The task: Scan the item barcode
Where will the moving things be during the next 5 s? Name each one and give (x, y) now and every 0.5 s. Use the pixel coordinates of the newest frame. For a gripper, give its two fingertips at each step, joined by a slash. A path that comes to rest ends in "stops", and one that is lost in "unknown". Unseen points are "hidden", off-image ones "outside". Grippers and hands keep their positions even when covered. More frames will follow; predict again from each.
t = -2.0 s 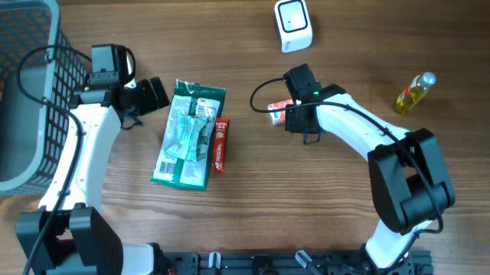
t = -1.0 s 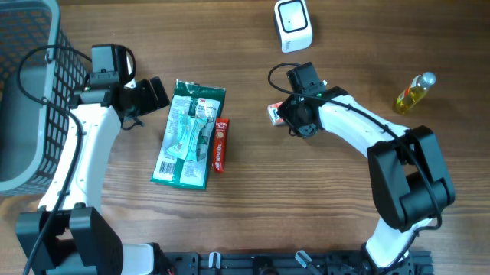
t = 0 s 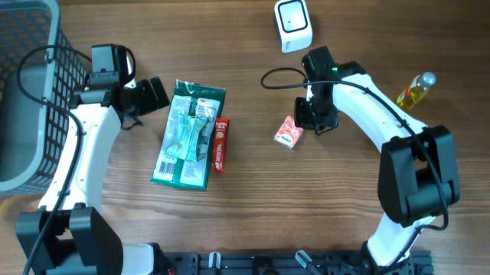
small pink tissue pack: (289, 132) (286, 131) (286, 131) (286, 131) (286, 131) (286, 131) (285, 131) (281, 125) (281, 126) (292, 130) (310, 107)
robot's right gripper: (304, 127)/(305, 127) (299, 114)/(301, 115) (294, 122)/(303, 123) (292, 128)/(301, 129) (292, 128)/(301, 129) (293, 131)/(297, 132) (293, 132)/(294, 132) (284, 121)/(284, 121) (294, 122)/(294, 122) (301, 131)/(301, 131) (310, 118)/(310, 118)

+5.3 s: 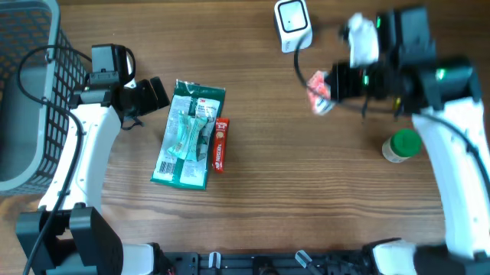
small pink tissue pack: (321, 92) (289, 116) (267, 132) (265, 132) (274, 113) (293, 25) hidden hidden (338, 67) (339, 92) (340, 117)
robot's right gripper: (327, 77)/(327, 77) (302, 88)/(316, 87) (274, 130)/(284, 132) (265, 133)/(275, 137) (278, 117)/(279, 117) (307, 26)/(309, 25) (304, 5)/(305, 4) (298, 7)/(298, 6) (347, 70)/(349, 70) (333, 111)/(351, 112) (300, 97)/(319, 101)

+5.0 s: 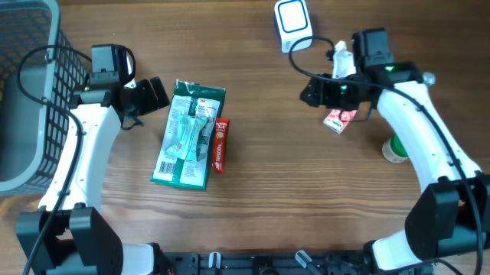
red coffee stick sachet: (220, 145) (220, 145) (226, 141) hidden hidden hidden hidden hidden (208, 139) (208, 161) (214, 168)
robot's right gripper: (300, 97)/(319, 101) (214, 131)/(214, 131) (224, 144)/(224, 144) (243, 126)/(253, 124) (250, 147)/(257, 143) (253, 155)/(262, 148) (254, 153)/(263, 146) (244, 150)/(244, 149) (214, 155)/(215, 155) (213, 166)/(219, 162) (213, 165)/(223, 164)

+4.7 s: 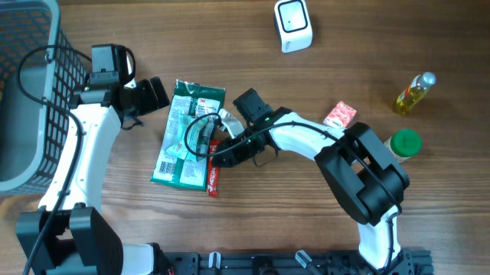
red coffee stick sachet: (214, 168) (214, 168) (214, 168) (217, 165) (237, 152) (256, 138) (247, 134) (239, 131) (233, 129) (230, 131) (256, 153)
robot's left gripper: (126, 108)/(162, 96) (126, 108)/(162, 96) (126, 108)/(162, 96) (126, 108)/(162, 96) (126, 108)/(162, 96) (126, 108)/(162, 96) (126, 108)/(162, 96) (126, 108)/(162, 96) (137, 104)/(171, 90) (210, 100)/(219, 90) (222, 121)/(237, 118)
robot's right gripper: (213, 164)/(222, 160) (219, 157)/(237, 154) (214, 167)/(225, 167) (222, 167)/(228, 167) (255, 137)/(273, 134) (267, 152)/(276, 147) (274, 152)/(274, 152) (254, 144)/(254, 144) (251, 148)/(251, 148) (249, 136)/(249, 136) (269, 132)/(276, 132)

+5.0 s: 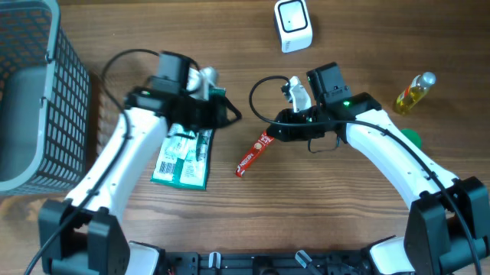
red coffee stick sachet: (256, 153) (253, 153) (250, 154) (250, 155) (261, 161) (264, 163) (259, 159) (250, 142) (243, 128) (244, 128) (232, 120)
robot's left gripper: (222, 121)/(237, 118) (240, 158)/(252, 163) (243, 156)/(256, 162) (247, 154)/(247, 154) (226, 132)/(229, 131) (205, 126)/(223, 123) (204, 127)/(227, 122) (252, 123)/(261, 117) (256, 120)/(256, 120) (263, 123)/(263, 123) (250, 111)/(250, 111)
robot's right gripper: (269, 132)/(276, 132) (289, 132)/(301, 133) (309, 128)/(326, 132) (301, 124)/(316, 128) (288, 129)/(298, 132) (247, 160)/(269, 172) (256, 168)/(256, 168) (245, 139)/(247, 139) (242, 134)/(243, 134) (236, 135)/(238, 134) (252, 131)/(270, 128)

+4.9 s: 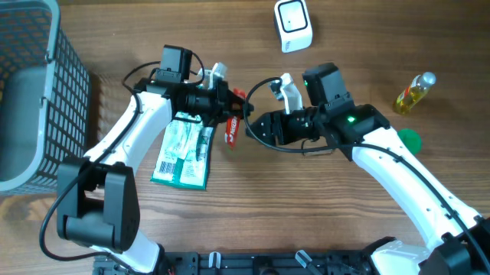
red coffee stick sachet: (234, 118) (225, 132) (212, 139) (207, 141) (207, 139) (206, 137) (216, 125) (228, 115) (228, 115) (246, 118) (256, 120)
robot's left gripper: (251, 111)/(251, 111) (236, 139)/(236, 139) (199, 137)/(199, 137) (194, 135)/(194, 135) (197, 131)/(197, 131) (197, 131)/(197, 131) (197, 130)/(197, 130) (153, 108)/(181, 82) stops
robot's right gripper: (248, 131)/(264, 128) (260, 133)/(280, 123) (233, 155)/(253, 133) (210, 158)/(228, 143) (213, 144)/(229, 139) (214, 150)/(234, 145) (229, 120)/(264, 123) (235, 121)/(258, 109) (240, 122)/(250, 116) (267, 142)/(283, 137) (267, 122)/(276, 120)

